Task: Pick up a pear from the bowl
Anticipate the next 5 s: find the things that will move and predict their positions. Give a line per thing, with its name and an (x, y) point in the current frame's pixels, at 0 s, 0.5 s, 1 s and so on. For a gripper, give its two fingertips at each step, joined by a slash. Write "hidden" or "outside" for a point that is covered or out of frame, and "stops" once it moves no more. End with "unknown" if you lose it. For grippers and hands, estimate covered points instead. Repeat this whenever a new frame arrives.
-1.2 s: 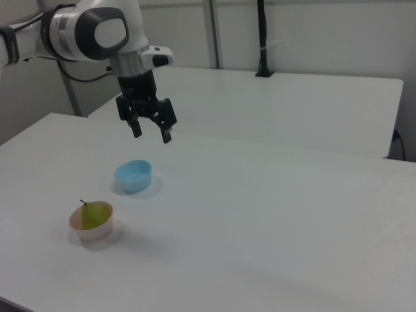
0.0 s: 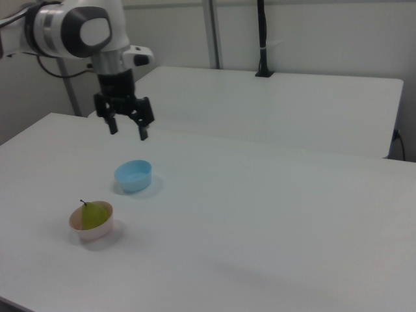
green pear: (94, 216) (94, 216) (94, 216) (94, 216) (93, 216) (97, 208) (119, 181) (155, 189) (173, 201) (175, 205) (177, 210)
robot gripper: (114, 133)/(144, 139) (71, 156)/(104, 158) (72, 193)/(104, 192) (74, 213)/(105, 211) (76, 216)/(103, 215) (83, 210)/(106, 209) (106, 181)/(129, 183) (142, 189)/(164, 191) (155, 185)/(178, 188) (146, 163)/(172, 166) (138, 140)/(166, 144)

